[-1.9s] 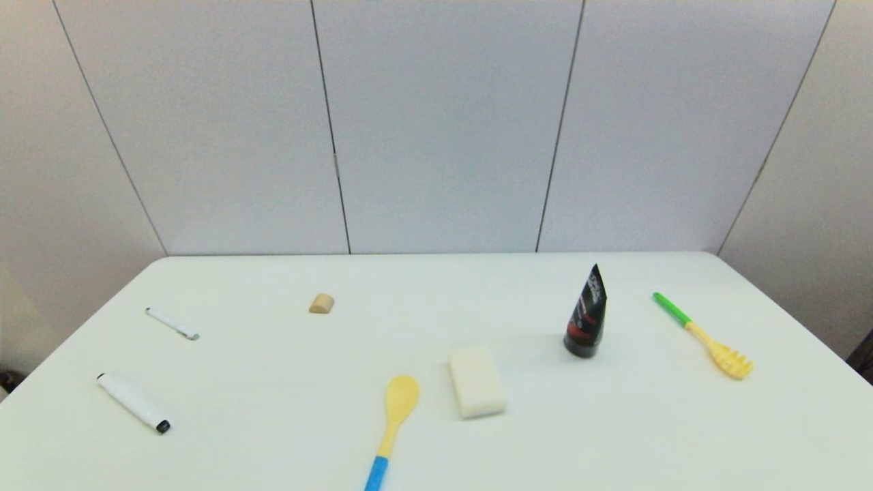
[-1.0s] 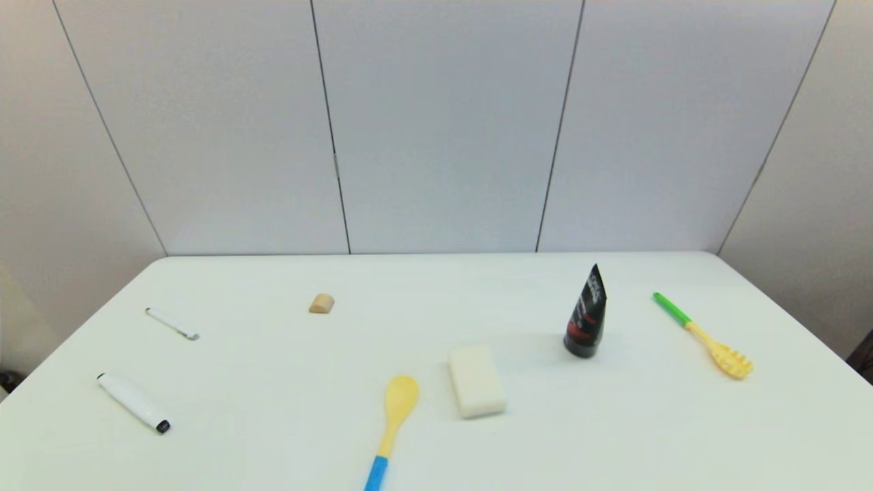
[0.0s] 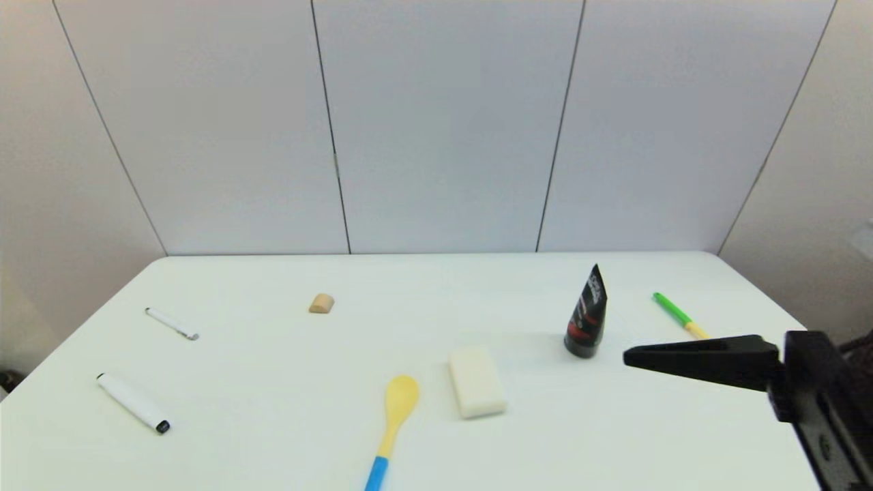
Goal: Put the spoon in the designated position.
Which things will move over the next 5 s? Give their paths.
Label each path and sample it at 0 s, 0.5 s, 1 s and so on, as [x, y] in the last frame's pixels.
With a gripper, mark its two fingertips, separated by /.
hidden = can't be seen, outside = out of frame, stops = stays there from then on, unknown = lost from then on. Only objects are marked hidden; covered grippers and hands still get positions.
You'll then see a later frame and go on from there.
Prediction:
robot's right gripper: outside/[613, 364] [404, 438]/[464, 330] [308, 482]/[393, 395] [355, 440]/[441, 398] [371, 478]/[461, 437] outside outside/[411, 464] [308, 480]/[396, 452] [319, 477]/[404, 452] [333, 477]/[417, 453] [341, 478]/[402, 460]

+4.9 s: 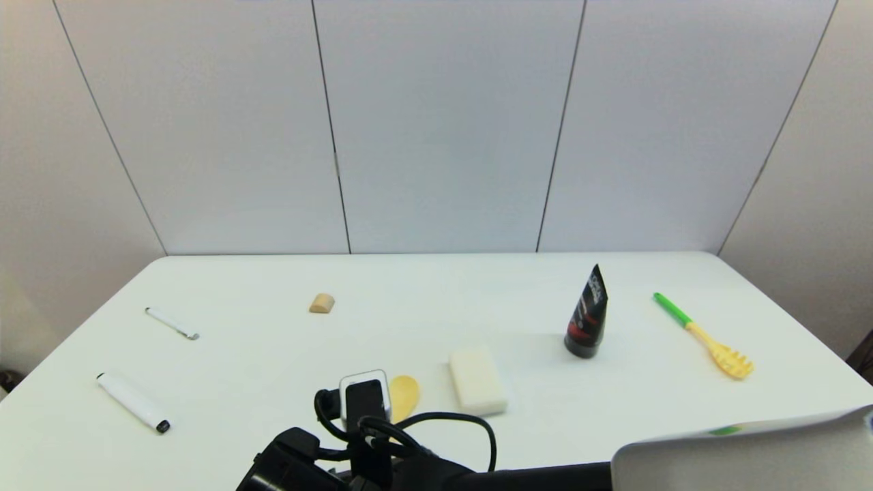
yellow spoon with blue handle: [389, 438] [372, 437] hidden hidden [558, 224] [659, 206] [684, 235] [665, 261] [633, 293] [630, 303] [632, 309]
robot's right gripper: [334, 479]/[411, 456] [367, 470]/[373, 469] [365, 467]/[372, 465] [393, 395]/[401, 392] [553, 238]/[561, 237] [660, 220]/[667, 218] [682, 248]/[689, 246] [669, 272]/[675, 271] [630, 306]/[635, 304] [626, 312]/[631, 310] [633, 321]/[638, 319]

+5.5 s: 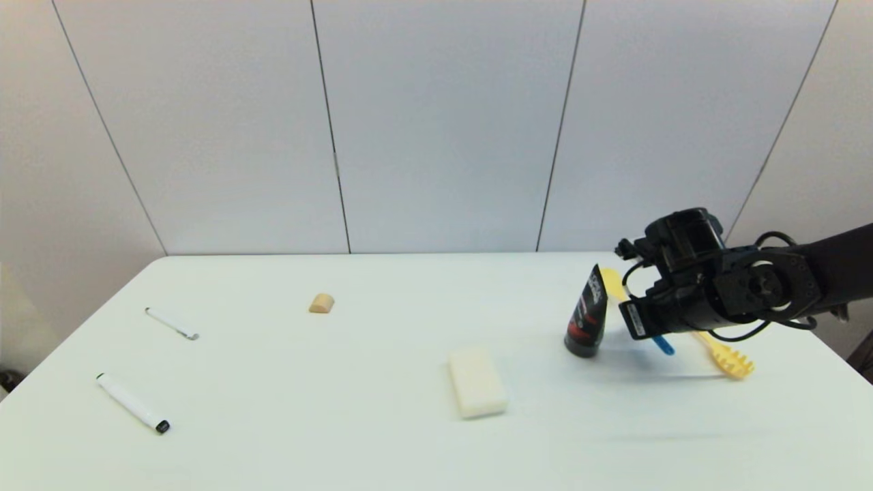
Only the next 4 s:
robot's right gripper: [635, 321]/[641, 319] [619, 326]/[656, 315] [640, 294]/[696, 279] [749, 267]/[842, 250] [863, 471]/outside outside outside stops

